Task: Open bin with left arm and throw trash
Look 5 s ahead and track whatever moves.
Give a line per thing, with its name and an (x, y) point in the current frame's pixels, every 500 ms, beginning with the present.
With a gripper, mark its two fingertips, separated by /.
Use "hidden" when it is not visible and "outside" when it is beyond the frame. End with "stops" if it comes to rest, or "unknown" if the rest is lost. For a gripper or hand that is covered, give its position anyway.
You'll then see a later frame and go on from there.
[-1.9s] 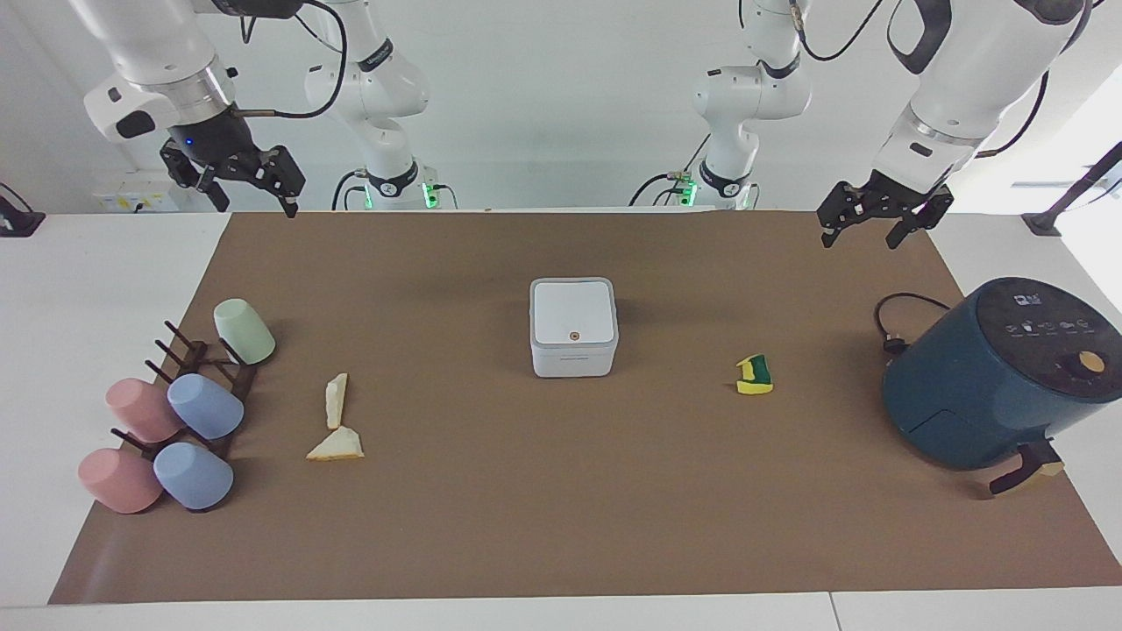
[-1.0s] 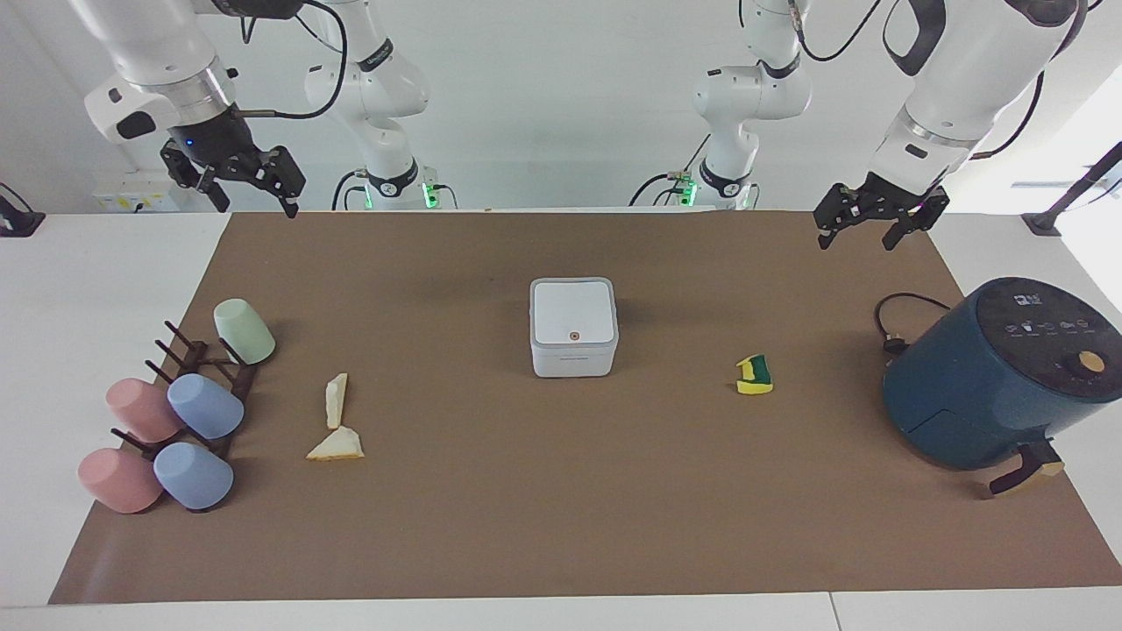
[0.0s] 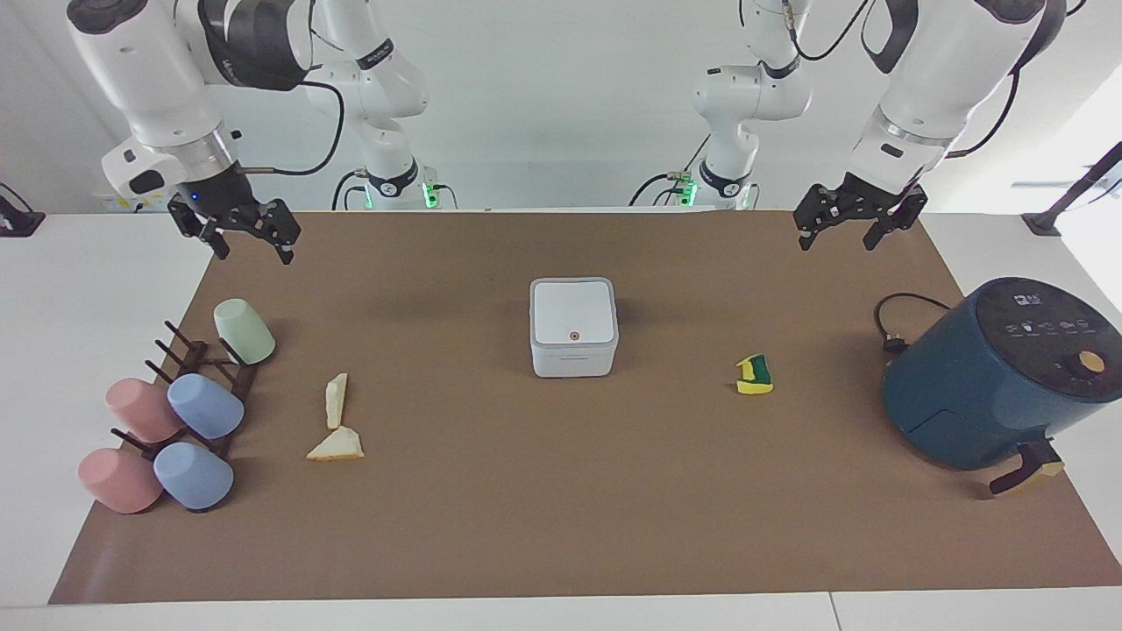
narrow bread piece: (335, 400) (335, 400) (335, 400) (335, 400) (335, 400) (333, 397) (324, 377) (326, 316) (377, 293) (480, 291) (554, 308)
robot's left gripper: (808, 246)/(868, 245) (802, 249)/(862, 249) (672, 297)/(694, 296) (604, 331)/(605, 331) (582, 331)/(583, 331) (580, 340)/(581, 341) (575, 339)/(576, 339) (574, 339)/(574, 339) (588, 320)/(589, 320) (689, 317)/(690, 317) (762, 357)/(792, 365)
robot's right gripper: (227, 258)/(286, 262) (246, 309)/(300, 313) (261, 357)/(314, 360) (288, 373)/(339, 375) (306, 389)/(354, 392) (327, 395)/(337, 395) (322, 369)/(327, 370) (324, 305)/(329, 305) (369, 279)/(374, 279) (474, 276)/(479, 276) (560, 297)/(564, 296)

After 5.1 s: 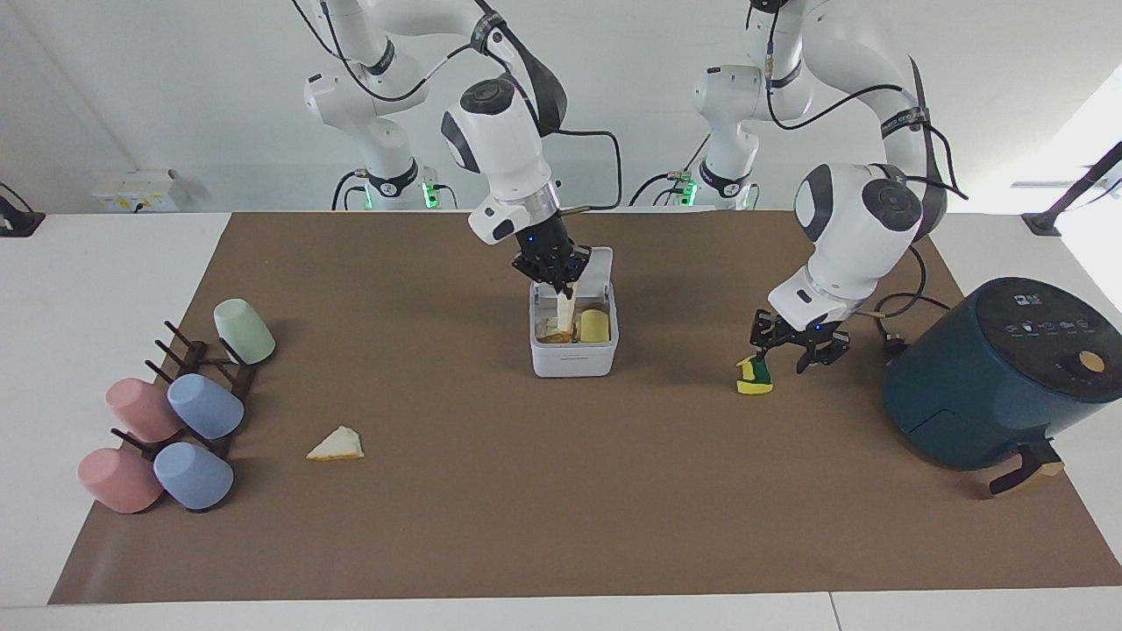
triangular bread piece: (337, 445) (337, 445) (337, 445) (337, 445) (337, 445) (337, 445) (337, 445) (337, 447) (335, 443) (365, 401) (471, 355)
yellow-green sponge scrap: (754, 375) (754, 375) (754, 375) (757, 377) (763, 380) (696, 350) (608, 324) (575, 322) (552, 326) stops
robot's left gripper: (762, 362)/(800, 372) (743, 378)/(792, 393) (744, 381)/(793, 396) (743, 382)/(777, 394) (754, 387)/(771, 392) (697, 353)/(716, 357) (589, 319)/(607, 323) (573, 322)/(593, 327) (558, 314)/(607, 327) (674, 322)/(730, 326) (818, 293)/(876, 300)
robot's right gripper: (565, 297)/(569, 297) (551, 295)/(585, 294) (462, 323)/(513, 326) (350, 368)/(402, 370) (315, 394)/(368, 393) (323, 423)/(374, 420) (316, 435)/(367, 431) (329, 438)/(360, 436) (335, 437)/(341, 436) (356, 381)/(360, 381) (482, 342)/(485, 342)

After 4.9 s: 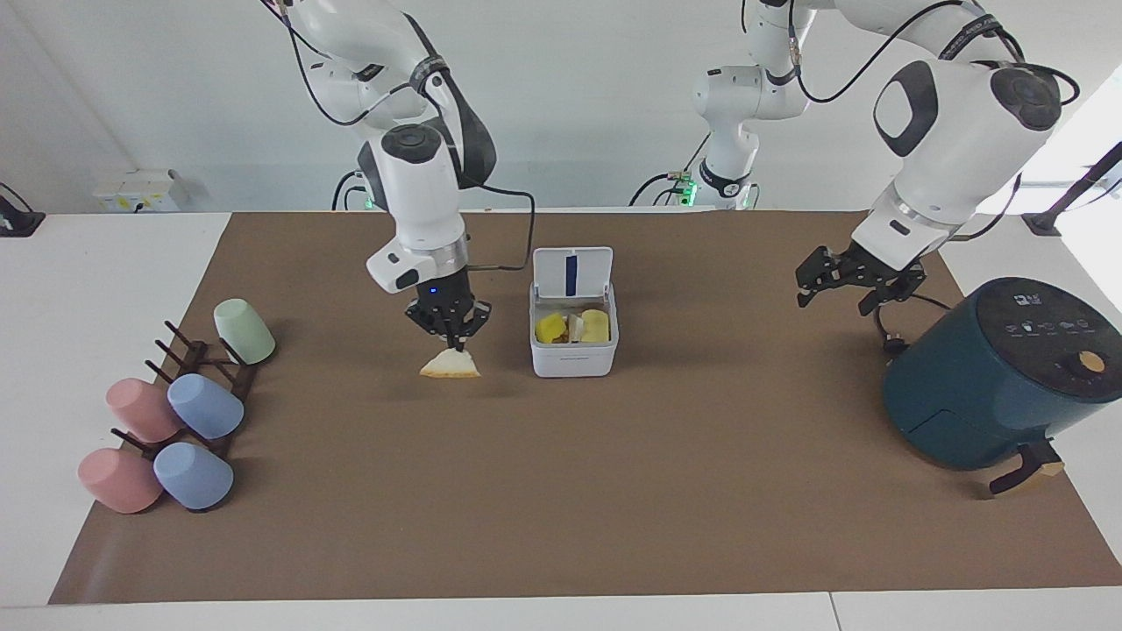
triangular bread piece: (451, 363) (539, 329) (563, 314) (578, 319) (583, 329) stops
robot's left gripper: (804, 304)/(861, 311) (826, 249)/(885, 252) (828, 237)/(888, 239) stops
robot's right gripper: (455, 350)/(459, 351) (546, 316)/(549, 317) (573, 301)/(577, 301) (577, 291)/(587, 292) (548, 282)/(594, 288) (469, 316)/(519, 324) (456, 322)/(507, 328) (381, 345)/(435, 350) (280, 317)/(338, 323) (247, 248)/(308, 254) (239, 226)/(301, 233)

